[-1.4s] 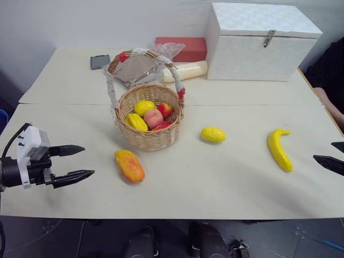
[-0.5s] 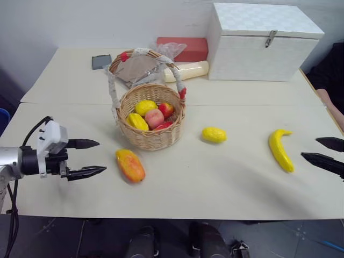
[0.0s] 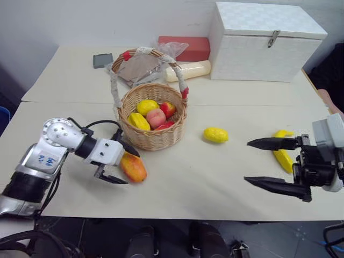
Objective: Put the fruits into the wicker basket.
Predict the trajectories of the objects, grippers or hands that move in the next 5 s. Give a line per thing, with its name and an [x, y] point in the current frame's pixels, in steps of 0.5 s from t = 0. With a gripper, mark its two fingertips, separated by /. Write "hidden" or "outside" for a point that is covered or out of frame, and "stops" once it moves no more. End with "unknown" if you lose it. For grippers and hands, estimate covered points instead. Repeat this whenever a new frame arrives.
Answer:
orange mango: [132, 166] [141, 136] [149, 106] [155, 101] [157, 114] [158, 119] [157, 119] [153, 119] [151, 119] [151, 119] [154, 119]
yellow lemon: [216, 134] [218, 135] [220, 135] [219, 135] [219, 134] [218, 134] [216, 134] [212, 131] [161, 100] [139, 100] [140, 103]
left gripper: [140, 157]/[129, 183] [147, 129]/[143, 151] [153, 101]/[157, 120] [154, 100]/[159, 119] [153, 115]/[151, 144] [159, 120]/[155, 153] [161, 116]/[159, 149] [142, 110]/[147, 139] [125, 101]/[136, 129] [125, 98]/[137, 126] [148, 105]/[153, 134]
right gripper: [247, 144]/[243, 178] [242, 139]/[237, 173] [238, 135]/[231, 167] [251, 129]/[239, 155] [282, 141]/[263, 160] [259, 133]/[242, 149] [218, 126]/[206, 140] [210, 124]/[198, 136] [159, 97]/[147, 108] [152, 78]/[137, 97] [242, 119]/[220, 133]

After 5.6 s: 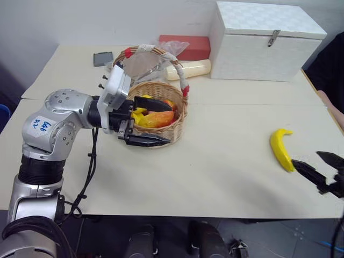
orange mango: [156, 119] [155, 118] [155, 118] [152, 119] [151, 119] [148, 120] [148, 120] [152, 119] [171, 110] [240, 118] [269, 127]
yellow lemon: [143, 104] [143, 104] [142, 104] [138, 104] [136, 104] [131, 105] [130, 105] [135, 103] [161, 90] [242, 101] [273, 111]
yellow banana: [281, 149] [279, 149] [264, 147] [198, 128] [153, 103] [153, 104] [153, 103] [158, 102] [183, 94] [262, 114] [292, 130]
wicker basket: [152, 107] [151, 107] [150, 107] [147, 107] [146, 106] [142, 107] [142, 107] [148, 105] [176, 91] [257, 107] [285, 120]
left gripper: [173, 109]/[171, 141] [171, 109]/[173, 141] [162, 104]/[166, 136] [128, 91]/[138, 119] [111, 91]/[124, 119] [118, 88]/[131, 116] [126, 85]/[139, 113] [129, 84]/[141, 113] [137, 85]/[149, 114] [163, 90]/[169, 118] [169, 92]/[172, 119]
right gripper: [316, 152]/[291, 160] [287, 146]/[268, 150] [267, 148]/[256, 153] [205, 132]/[196, 142] [155, 97]/[147, 109] [172, 88]/[162, 100] [196, 88]/[185, 97] [174, 86]/[164, 93] [205, 75]/[199, 81] [292, 98]/[285, 101] outside

